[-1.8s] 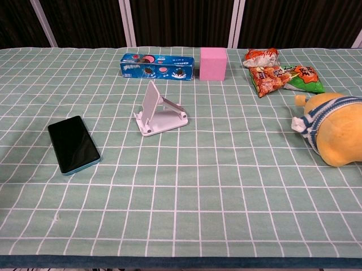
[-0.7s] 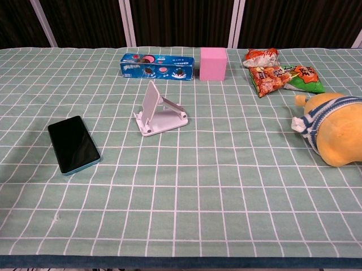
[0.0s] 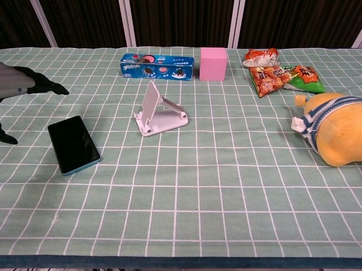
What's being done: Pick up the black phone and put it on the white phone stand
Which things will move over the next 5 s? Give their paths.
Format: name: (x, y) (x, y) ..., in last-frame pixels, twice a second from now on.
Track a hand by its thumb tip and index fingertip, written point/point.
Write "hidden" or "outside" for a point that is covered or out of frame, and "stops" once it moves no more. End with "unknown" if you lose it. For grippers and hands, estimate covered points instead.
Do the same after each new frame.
black phone: (74, 145) (74, 145) (74, 145) (74, 145) (74, 145) (74, 145) (75, 146) (75, 140) (79, 128) (90, 87) (108, 66)
five-fingered robot hand: (17, 142)/(68, 93) (36, 150)/(82, 112) (52, 158)/(94, 129) (54, 161)/(95, 133) (53, 162)/(94, 133) (56, 159)/(93, 135) (58, 159)/(93, 136) (58, 153)/(94, 129) (61, 141)/(96, 115) (78, 105)/(102, 72) (105, 87)/(113, 55)

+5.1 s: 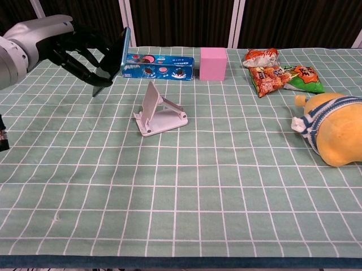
black phone: (112, 62) (123, 63) (134, 66) (142, 74) (144, 77) (143, 81) (143, 85) (143, 87) stops
five-fingered robot hand: (111, 84)/(116, 53) (125, 80)/(125, 53) (137, 78)/(135, 56) (147, 82)/(140, 64) (148, 81)/(141, 68) (148, 85)/(141, 71) (148, 88)/(141, 76) (147, 91)/(141, 79) stops

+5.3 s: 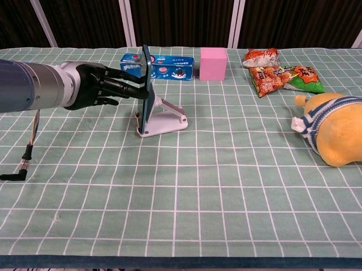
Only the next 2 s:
black phone: (145, 89) (143, 85) (152, 89) stops
five-fingered robot hand: (148, 94)/(143, 81) (143, 92)/(141, 78) (143, 95)/(138, 76) (118, 93)/(114, 65) (80, 88)/(81, 51)

